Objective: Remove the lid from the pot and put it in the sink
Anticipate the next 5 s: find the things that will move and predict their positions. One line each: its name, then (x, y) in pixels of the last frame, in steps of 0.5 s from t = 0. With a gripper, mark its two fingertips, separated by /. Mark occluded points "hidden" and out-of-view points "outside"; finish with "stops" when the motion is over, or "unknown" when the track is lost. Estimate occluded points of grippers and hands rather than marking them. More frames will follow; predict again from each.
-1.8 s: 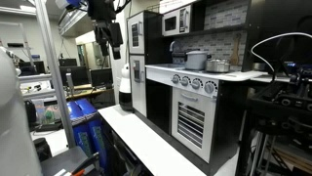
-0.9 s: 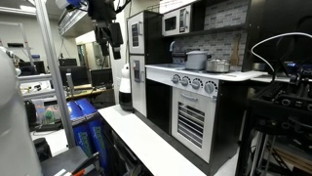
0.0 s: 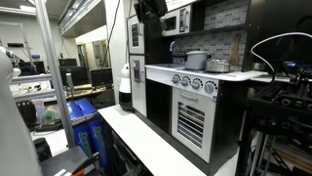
black two-finger gripper: (148, 27)/(162, 26) (171, 26)/(186, 24) (182, 32)/(195, 29) (182, 32)/(195, 30) (182, 32)/(195, 30) (183, 33)/(194, 31) (183, 36)/(193, 35) (183, 39)/(192, 38) (186, 40)/(195, 39) (188, 43)/(196, 42) (187, 45)/(196, 44)

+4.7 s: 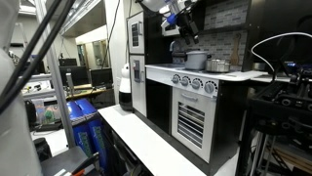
black two-finger gripper: (188, 44)/(197, 43) (187, 45)/(195, 44) (186, 47)/(194, 46) (185, 48)/(193, 47) (185, 49)/(193, 48) (185, 49)/(193, 48) (185, 50)/(193, 49) (185, 50)/(193, 49) (187, 51)/(191, 50) (187, 51)/(191, 51) (187, 47)/(191, 46)

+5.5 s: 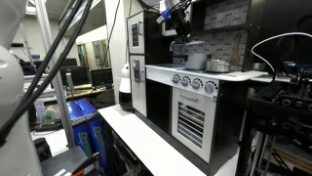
grey pot lid with black handle: (192, 43) (186, 43) (182, 48) (177, 53) (175, 56) (172, 59) (171, 61) (171, 63) (172, 64) stops
black two-finger gripper: (185, 43)/(188, 43) (179, 43)/(183, 43) (175, 48)/(178, 47) (171, 53)/(174, 52) (168, 55)/(172, 55) (166, 57)/(170, 57) (165, 60)/(168, 59) (165, 61)/(169, 61) (166, 63)/(169, 62) (166, 64)/(170, 64) (165, 66)/(171, 65)

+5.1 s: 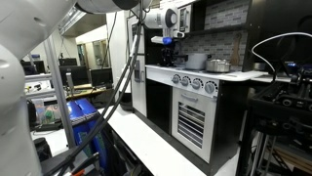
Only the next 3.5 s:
black two-finger gripper: (165, 66)/(171, 66) (163, 64)/(172, 64) (161, 61)/(173, 62) (159, 53)/(171, 54) (156, 45)/(168, 46) (153, 38)/(166, 38) (148, 33)/(161, 33) (142, 28)/(156, 28)

